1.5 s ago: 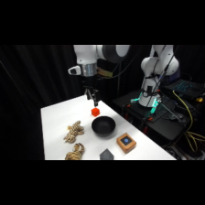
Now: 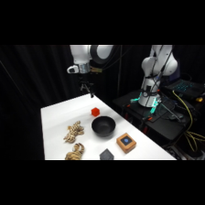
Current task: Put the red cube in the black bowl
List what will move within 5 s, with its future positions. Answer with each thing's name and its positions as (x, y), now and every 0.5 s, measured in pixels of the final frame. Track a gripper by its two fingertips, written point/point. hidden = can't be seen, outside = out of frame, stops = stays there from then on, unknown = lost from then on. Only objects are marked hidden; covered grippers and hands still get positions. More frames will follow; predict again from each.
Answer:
red cube: (95, 112) (95, 112) (95, 112) (95, 112) (95, 112) (95, 112) (95, 112) (95, 111) (96, 106) (97, 104) (99, 108)
gripper: (84, 93)/(92, 97) (83, 98)/(91, 102) (86, 100)/(92, 104) (90, 103)/(96, 107) (92, 106)/(98, 110) (92, 109)/(98, 113) (94, 112)/(97, 114) (94, 111)/(97, 113) (94, 106)/(97, 109) (95, 103)/(98, 106) (98, 106)/(101, 109)

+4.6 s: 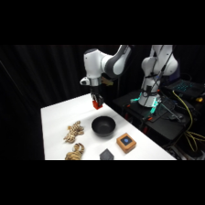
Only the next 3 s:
red cube: (97, 104) (100, 109) (102, 115) (104, 123) (104, 128) stops
gripper: (96, 104)/(99, 107) (98, 107)/(102, 110) (100, 113)/(105, 117) (102, 121)/(106, 125) (101, 121)/(108, 128) (101, 118)/(108, 125) (100, 107)/(107, 114)

